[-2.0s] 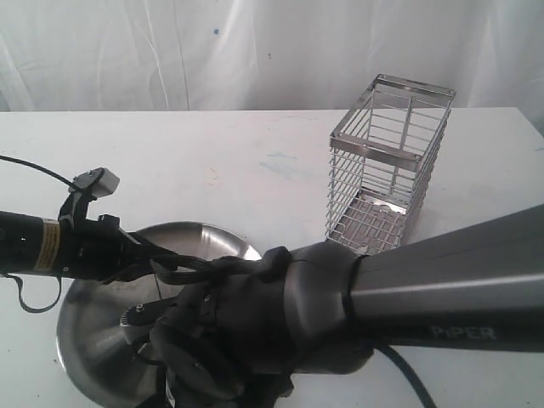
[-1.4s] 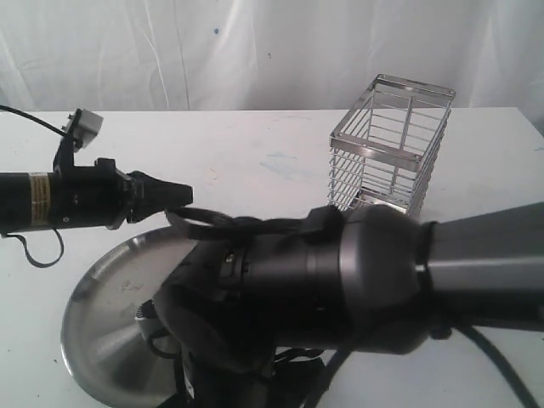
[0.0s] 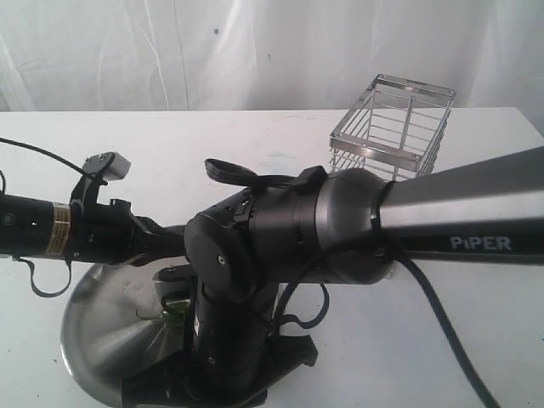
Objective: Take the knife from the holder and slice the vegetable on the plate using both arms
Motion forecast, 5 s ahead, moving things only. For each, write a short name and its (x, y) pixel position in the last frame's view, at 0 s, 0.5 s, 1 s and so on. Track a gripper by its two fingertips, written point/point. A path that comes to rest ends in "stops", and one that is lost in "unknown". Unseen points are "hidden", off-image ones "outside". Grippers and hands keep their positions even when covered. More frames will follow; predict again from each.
black knife: (194, 357) (191, 360) (190, 361) (188, 363) (191, 358) (212, 309) (233, 261) (250, 224) (265, 218) (280, 212) (291, 206)
green cucumber with stem: (174, 314) (173, 316) (171, 319) (162, 331) (150, 359) stops
left gripper: (196, 248)/(196, 236) (196, 277)/(197, 265) (193, 285)/(196, 273) (189, 290)/(192, 278) (190, 287)/(194, 275) outside outside outside outside outside (140, 378)/(165, 326)
right gripper: (187, 406)/(206, 406) (184, 406)/(203, 406) (183, 406)/(202, 406) (181, 406)/(200, 406) (185, 399)/(204, 398) (215, 358)/(235, 355) (245, 317)/(266, 311) (268, 285)/(290, 276) (283, 278)/(306, 269) (298, 270)/(322, 262) (309, 264)/(333, 256)

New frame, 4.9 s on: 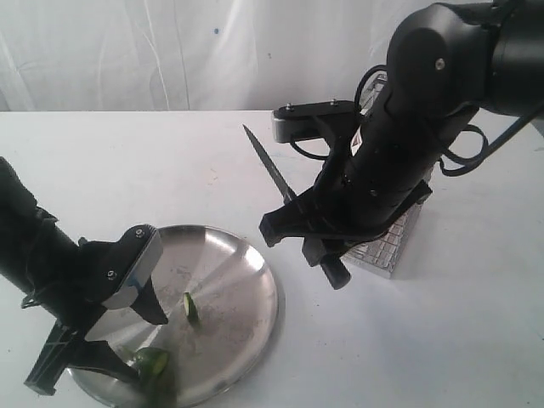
black knife: (292, 207) (286, 205) (282, 205) (282, 207) (281, 210) (249, 232) (209, 260) (167, 289) (171, 295) (164, 266) (167, 298)
round steel plate: (169, 316) (169, 316) (170, 306) (173, 289) (175, 271) stops
green cucumber with stem: (150, 362) (155, 357) (157, 336) (158, 305) (160, 273) hidden hidden hidden (158, 268) hidden hidden
thin cucumber slice: (190, 307) (190, 307) (191, 298) (192, 283) (194, 267) hidden hidden hidden hidden hidden hidden
left gripper: (139, 379)/(166, 322) (145, 373)/(163, 340) (150, 352)/(163, 329) (154, 320)/(165, 298) (157, 289)/(167, 268) (127, 258)/(136, 236) (87, 227)/(96, 204) (65, 212)/(68, 196) (84, 228)/(84, 218) (95, 232)/(95, 222) (99, 229)/(99, 220)
right gripper: (310, 264)/(335, 256) (302, 263)/(326, 255) (297, 264)/(321, 256) (294, 265)/(318, 258) (291, 267)/(315, 260) (255, 288)/(278, 282) (211, 314)/(233, 310) (162, 337)/(184, 335) (158, 348)/(181, 347) (158, 321)/(182, 318) (160, 355)/(184, 350)

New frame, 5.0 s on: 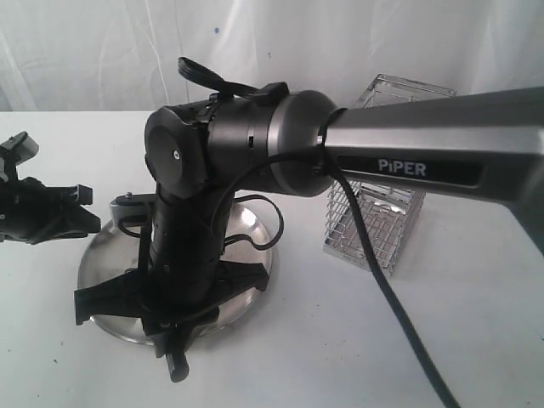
black knife: (167, 298) (178, 274) (168, 275) (164, 295) stops
left gripper: (99, 229)/(99, 220) (122, 212)/(121, 203) (118, 204)/(116, 195) (121, 203)/(119, 194) (132, 208)/(131, 198) (145, 213)/(144, 203) (155, 217)/(155, 207) (155, 217)/(155, 206) (155, 216)/(155, 204) (155, 216)/(155, 204) (157, 231)/(159, 219)
right gripper: (160, 355)/(184, 350) (175, 331)/(200, 327) (155, 330)/(178, 327) (152, 352)/(175, 349) (154, 356)/(177, 353) (158, 356)/(181, 352) (161, 355)/(184, 352) (159, 353)/(181, 350) stops

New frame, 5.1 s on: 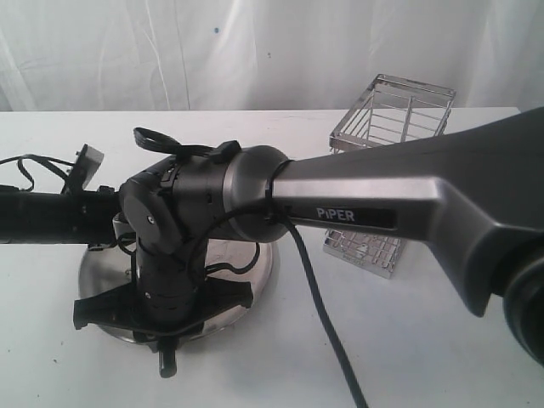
black knife: (165, 295) (163, 297) (164, 300) (168, 308) (169, 309) (169, 310) (169, 310) (170, 314) (172, 323) (172, 331) hidden
left gripper: (158, 235)/(160, 223) (161, 243)/(163, 232) (164, 259)/(167, 247) (163, 257)/(166, 245) (153, 241)/(156, 229) (158, 260)/(163, 248) (160, 265)/(165, 253) (158, 270)/(165, 258) (156, 274)/(163, 262) (154, 276)/(161, 264) (152, 277)/(159, 265)
right gripper: (156, 351)/(178, 348) (152, 354)/(175, 350) (154, 357)/(177, 354) (162, 368)/(185, 364) (163, 369)/(186, 365) (163, 371)/(187, 366) (162, 370)/(186, 365) (165, 375)/(188, 371) (167, 387)/(191, 382) (166, 399)/(191, 394) (164, 402)/(189, 398)

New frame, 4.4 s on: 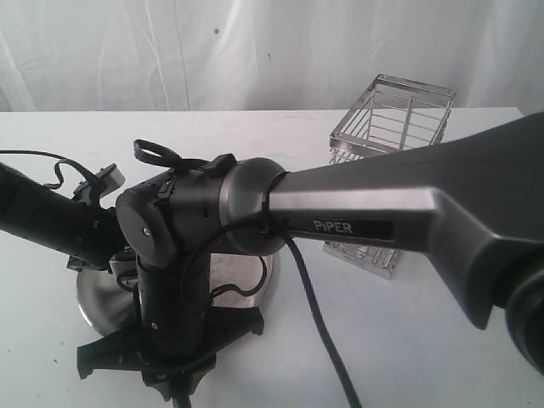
black knife: (172, 331) hidden hidden hidden hidden hidden hidden hidden hidden hidden (210, 269)
round steel plate: (175, 273) (175, 273) (176, 274) (176, 275) (177, 283) (175, 296) (176, 297) (178, 297) stops
left gripper: (155, 275)/(162, 263) (152, 277)/(159, 265) (150, 278)/(157, 266) (148, 279)/(155, 267) (147, 275)/(154, 263) (142, 275)/(148, 263) (137, 293)/(144, 281) (139, 298)/(146, 286) (141, 304)/(148, 292) (136, 242)/(140, 230) (84, 170)/(83, 159)
right gripper: (167, 399)/(191, 393) (165, 402)/(189, 397) (163, 405)/(187, 402) (161, 406)/(185, 406) (160, 406)/(184, 406) outside outside outside outside outside (219, 319)/(242, 312)

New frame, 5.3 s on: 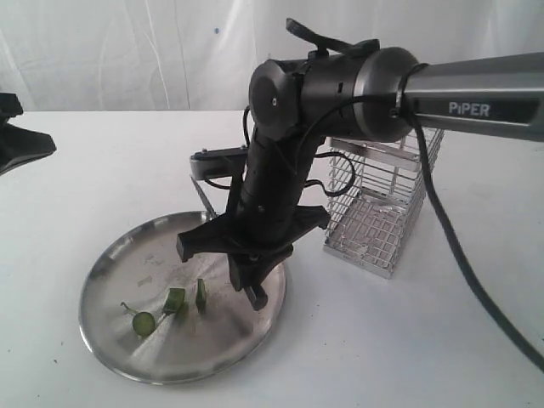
black knife: (225, 241) (205, 279) (196, 295) stops
thin cucumber slice: (201, 293) (191, 309) (186, 316) stops
right gripper: (237, 289)/(258, 283) (230, 276)/(259, 265) outside outside outside outside outside outside outside outside outside

